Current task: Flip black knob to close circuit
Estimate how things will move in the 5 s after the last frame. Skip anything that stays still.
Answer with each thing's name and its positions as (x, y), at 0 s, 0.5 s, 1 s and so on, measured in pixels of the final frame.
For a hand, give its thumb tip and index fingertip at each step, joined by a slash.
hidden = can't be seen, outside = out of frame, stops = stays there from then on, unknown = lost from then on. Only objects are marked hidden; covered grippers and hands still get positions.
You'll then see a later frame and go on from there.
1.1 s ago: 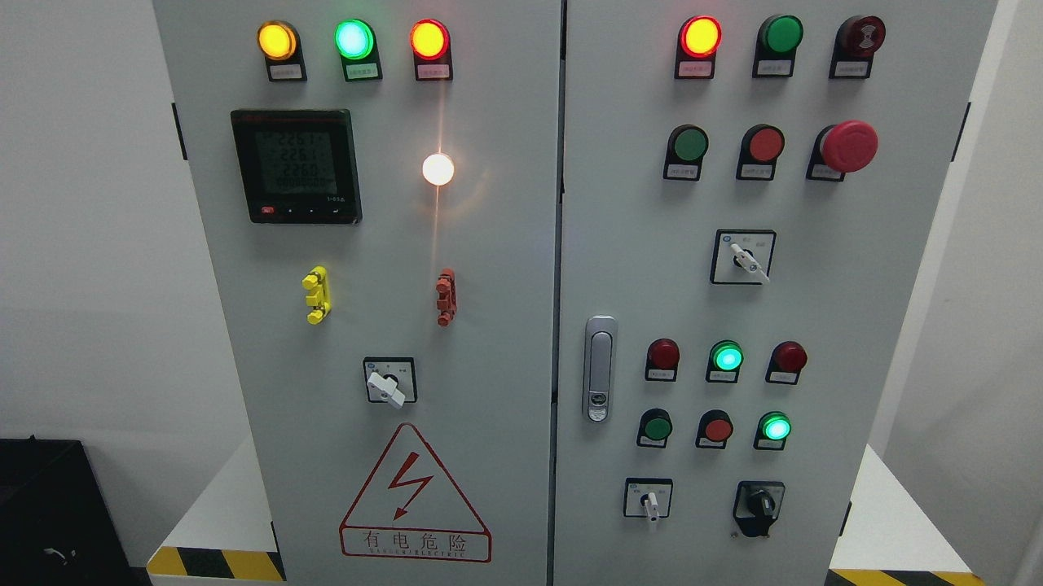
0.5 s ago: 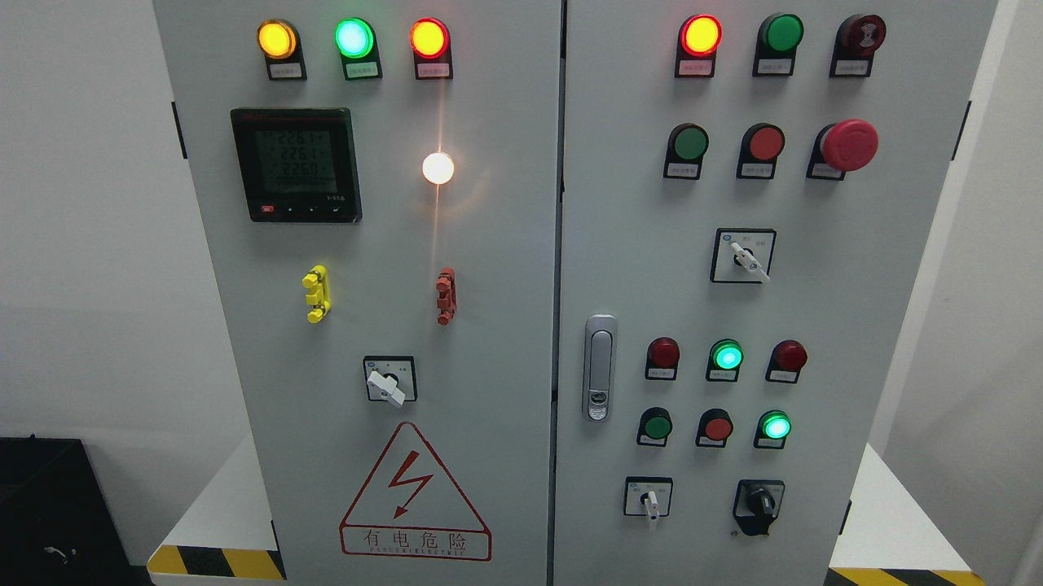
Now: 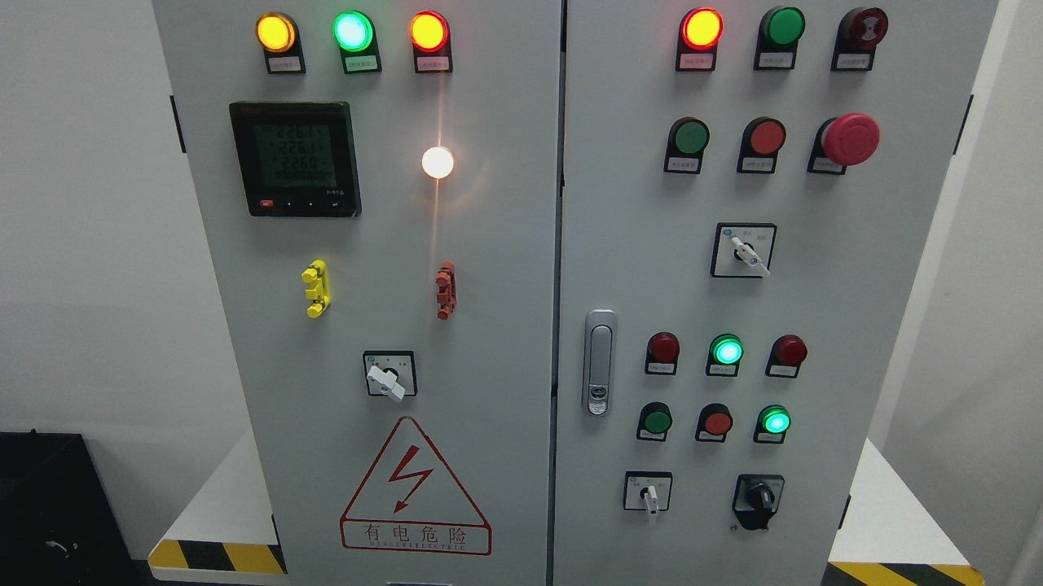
right robot hand: outside outside outside outside outside outside outside (719, 558)/(781, 563) (735, 529)/(797, 540) (739, 523)/(801, 533) (743, 517)/(805, 526)

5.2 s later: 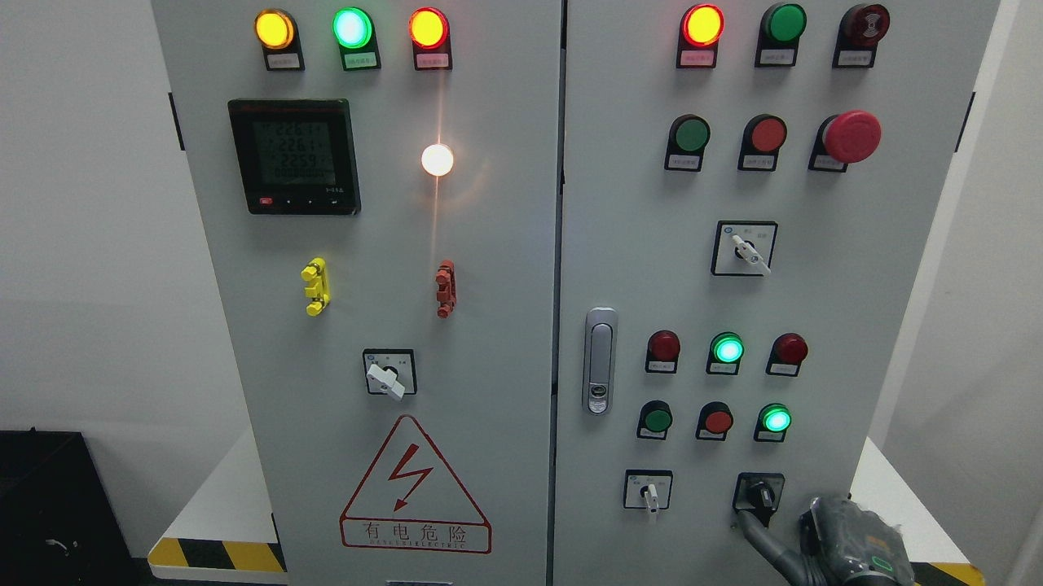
right robot hand: (745, 514)/(807, 523) (747, 514)/(810, 522) (757, 518)/(820, 523) (765, 522)/(828, 524) (764, 520)/(825, 522) (737, 520)/(798, 523) (723, 531)/(783, 534) (732, 548)/(791, 554) (749, 555)/(809, 566) (767, 562)/(827, 577) (781, 568)/(841, 584)

